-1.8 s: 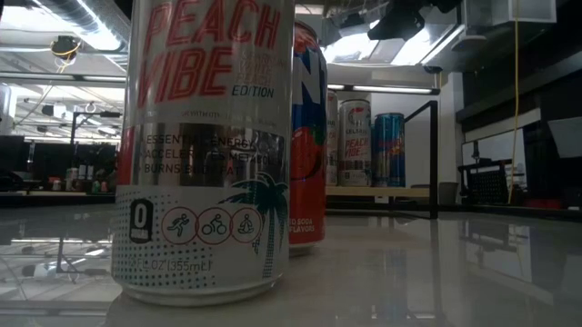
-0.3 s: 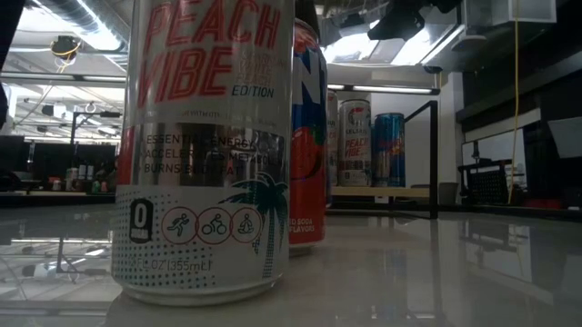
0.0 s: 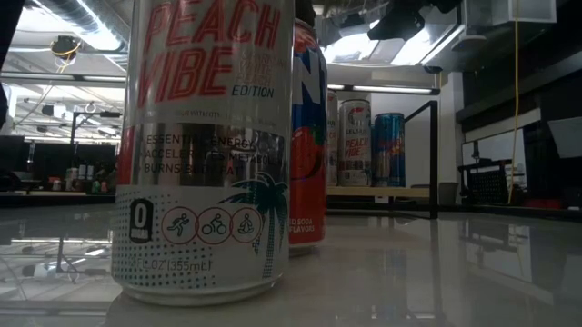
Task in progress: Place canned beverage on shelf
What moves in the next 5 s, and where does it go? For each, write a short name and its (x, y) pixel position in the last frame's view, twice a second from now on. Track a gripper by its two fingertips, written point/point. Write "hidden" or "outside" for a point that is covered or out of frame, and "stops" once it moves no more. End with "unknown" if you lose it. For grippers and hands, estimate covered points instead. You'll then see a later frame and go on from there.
right gripper: (368, 36)/(340, 26) (368, 36)/(340, 26) (368, 36)/(340, 26) (368, 36)/(340, 26) (362, 33)/(336, 25) (333, 15)/(318, 19) (305, 26)/(296, 35) (277, 45)/(273, 56) (291, 69)/(284, 78) (300, 89)/(293, 96) (303, 94)/(296, 101)

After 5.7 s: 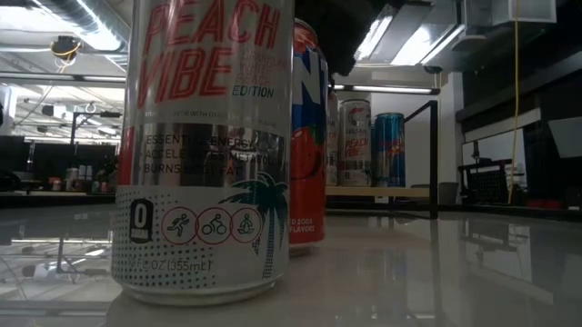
blue Red Bull can: hidden hidden hidden hidden hidden hidden hidden (341, 102) (382, 91) (397, 120) (401, 136)
right gripper: (307, 102)/(300, 107) (282, 77)/(277, 86) (287, 86)/(283, 94) (292, 95)/(288, 101) (296, 100)/(291, 105) (300, 96)/(296, 102) (311, 86)/(308, 92) (340, 56)/(336, 63) (380, 49)/(374, 56) (395, 85)/(390, 90) (398, 104)/(393, 107)

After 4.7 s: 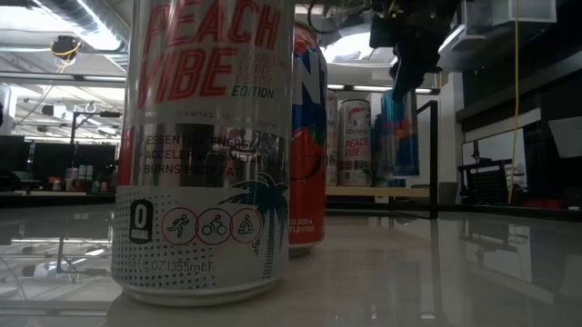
right gripper: (397, 102)/(392, 104) (399, 106)/(394, 109) (398, 109)/(392, 111) (396, 111)/(391, 113) (395, 114)/(389, 115) (397, 117)/(391, 118) (398, 119)/(390, 119) (395, 116)/(386, 116) (376, 99)/(374, 91) (351, 48)/(357, 55) outside

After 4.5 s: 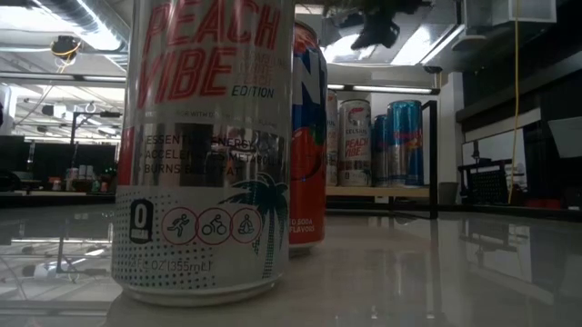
white Celsius Peach Vibe can: (206, 138) (206, 138) (206, 138) (206, 138) (206, 138) (206, 138) (206, 138) (206, 138) (209, 138) (141, 0) hidden
left gripper: outside outside outside outside outside outside outside (186, 14)/(236, 50) (195, 5)/(236, 41) outside outside

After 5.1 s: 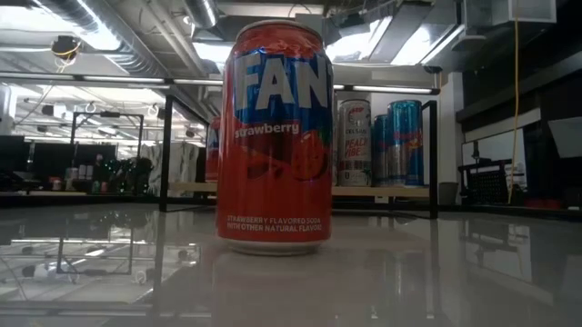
white Celsius Peach Vibe can: hidden (351, 36) (360, 116) (370, 133) (378, 149) stops
left gripper: outside (358, 11)/(338, 20) (375, 102)/(353, 105) (385, 118)/(361, 121) (395, 128)/(368, 132) (396, 115)/(356, 124) outside outside outside outside outside
right gripper: outside outside outside outside outside outside outside (366, 24)/(364, 31) (372, 55)/(369, 55) (361, 80)/(358, 62) (366, 77)/(361, 45)

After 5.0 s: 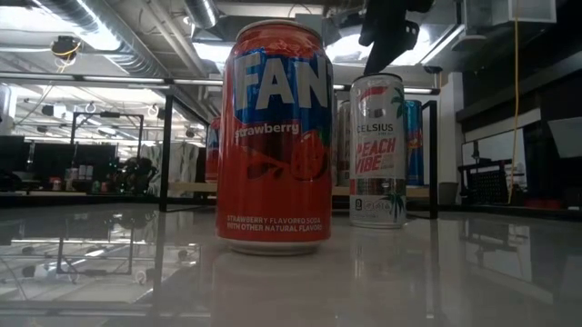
right gripper: (366, 77)/(361, 45) (368, 62)/(377, 89) (373, 85)/(380, 98) (375, 85)/(381, 98) (368, 83)/(378, 104) (368, 96)/(376, 110) (369, 108)/(375, 115) (372, 107)/(376, 114) (368, 96)/(372, 106) (368, 104)/(372, 109) (367, 108)/(371, 111)

